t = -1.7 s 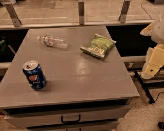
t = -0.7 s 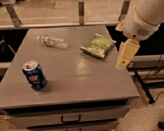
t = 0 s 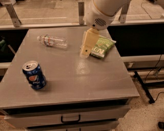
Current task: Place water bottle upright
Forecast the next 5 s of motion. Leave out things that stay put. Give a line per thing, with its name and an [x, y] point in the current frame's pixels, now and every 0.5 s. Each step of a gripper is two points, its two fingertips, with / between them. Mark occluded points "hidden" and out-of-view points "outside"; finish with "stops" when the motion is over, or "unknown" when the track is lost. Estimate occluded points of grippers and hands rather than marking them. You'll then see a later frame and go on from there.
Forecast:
clear plastic water bottle: [53, 42] [53, 42] [53, 42] [53, 42] [53, 42] [53, 42] [53, 42] [53, 41] [53, 39] [52, 37] [48, 30]
robot gripper with yellow fingers: [84, 56]/[85, 20] [79, 54]/[82, 19] [65, 48]/[70, 17] [48, 42]/[56, 16] [36, 40]/[46, 17] [33, 44]/[47, 23] [37, 47]/[50, 29] [42, 48]/[52, 33] [44, 45]/[51, 33] [46, 42]/[50, 32] [40, 33]/[45, 24]

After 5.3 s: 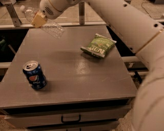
clear plastic water bottle: [43, 23] [43, 18] [50, 16] [50, 17] [49, 17] [50, 27] [51, 37] [53, 41] [54, 45] [54, 46] [54, 47]
robot gripper with yellow fingers: [34, 26]/[41, 17] [32, 20]/[41, 11] [40, 15]/[48, 7] [40, 15]/[49, 8] [39, 15]/[48, 8] [41, 26]/[50, 19] [43, 37]/[52, 29] [45, 41]/[53, 33] [46, 45]/[54, 37] [45, 48]/[54, 37] [49, 51]/[61, 31]

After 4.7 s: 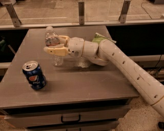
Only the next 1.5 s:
robot gripper with yellow fingers: [45, 49]/[55, 37] [52, 52]/[64, 29] [69, 42]/[82, 13] [83, 30]/[96, 0]

